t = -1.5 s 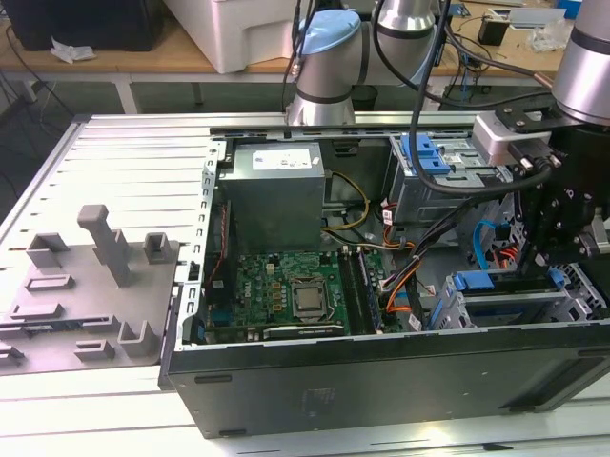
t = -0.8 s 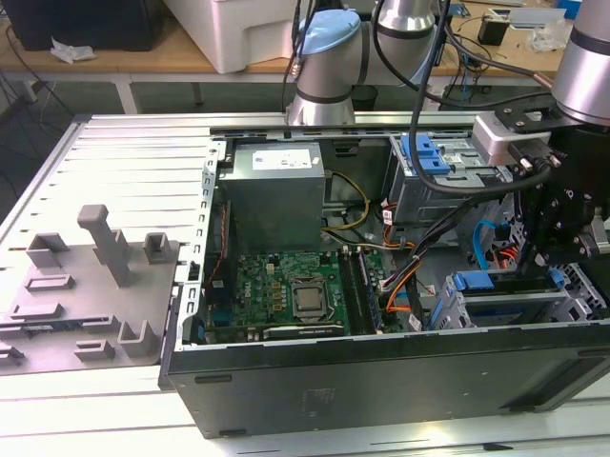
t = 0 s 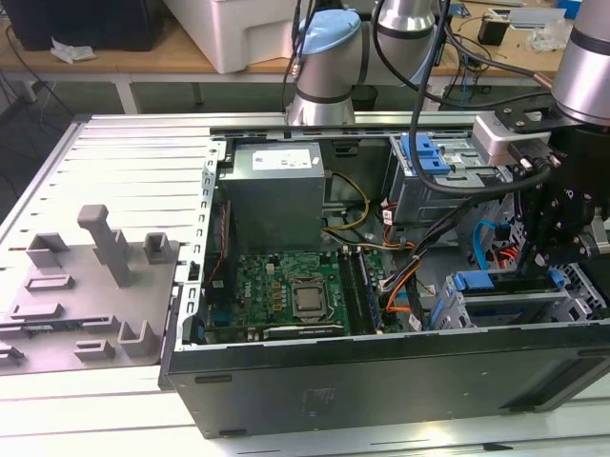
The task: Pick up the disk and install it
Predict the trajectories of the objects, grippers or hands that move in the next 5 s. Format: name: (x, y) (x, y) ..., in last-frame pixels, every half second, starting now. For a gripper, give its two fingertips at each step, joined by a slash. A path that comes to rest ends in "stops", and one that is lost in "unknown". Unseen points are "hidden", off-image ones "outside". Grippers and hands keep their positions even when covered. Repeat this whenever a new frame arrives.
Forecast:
gripper: (530, 264)/(533, 269) (530, 264)/(533, 269) (528, 261)/(535, 271) (526, 256)/(538, 275) (526, 255)/(539, 274) (529, 251)/(542, 270) (538, 238)/(552, 257) (538, 238)/(552, 257) (539, 238)/(552, 257) (531, 227)/(545, 245) (526, 221)/(539, 238)

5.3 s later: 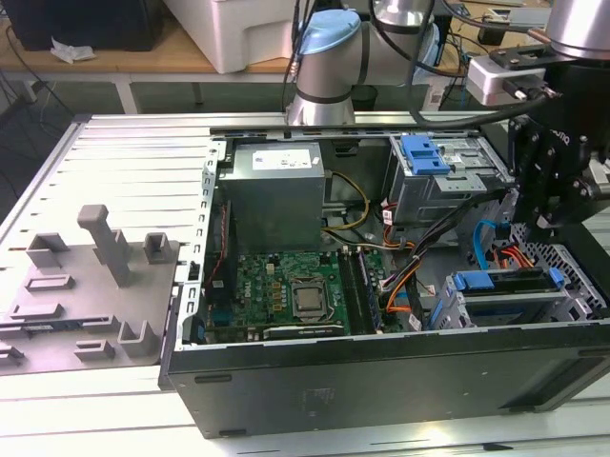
gripper: (522, 219)/(535, 236) (518, 216)/(531, 231) (517, 215)/(530, 229) (509, 214)/(522, 228) (508, 214)/(521, 228) (505, 215)/(517, 229) (502, 217)/(513, 231) (501, 217)/(513, 231) (503, 220)/(514, 234) stops

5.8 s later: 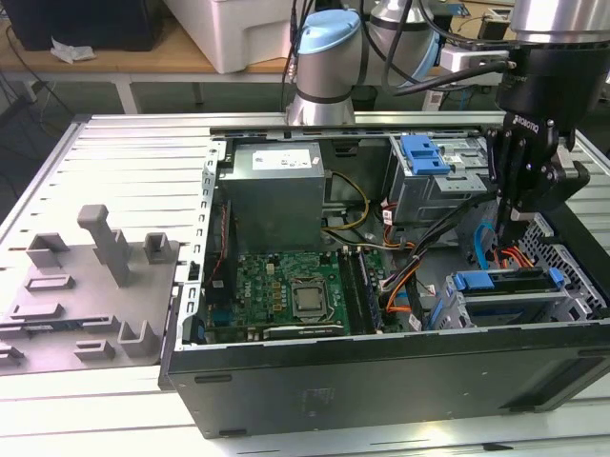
blue SATA cable: (487, 243) (488, 243) (488, 244) (489, 245) (490, 246) (492, 247) (493, 249) stops
gripper: (506, 229)/(513, 237) (508, 232)/(511, 235) (508, 232)/(511, 235) (510, 236)/(513, 239) (511, 238)/(514, 242) (515, 242)/(517, 245) (518, 245)/(521, 249) (521, 249)/(523, 253) stops

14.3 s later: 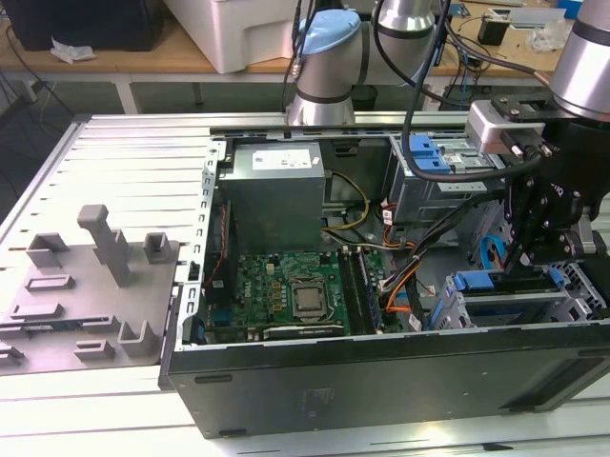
gripper: (515, 265)/(518, 270) (515, 265)/(518, 270) (515, 266)/(518, 270) (515, 266)/(518, 270) (514, 265)/(518, 271) (511, 256)/(524, 279) (508, 248)/(528, 284) (509, 247)/(529, 282) (512, 242)/(533, 278) (514, 238)/(535, 273) (513, 234)/(534, 270)

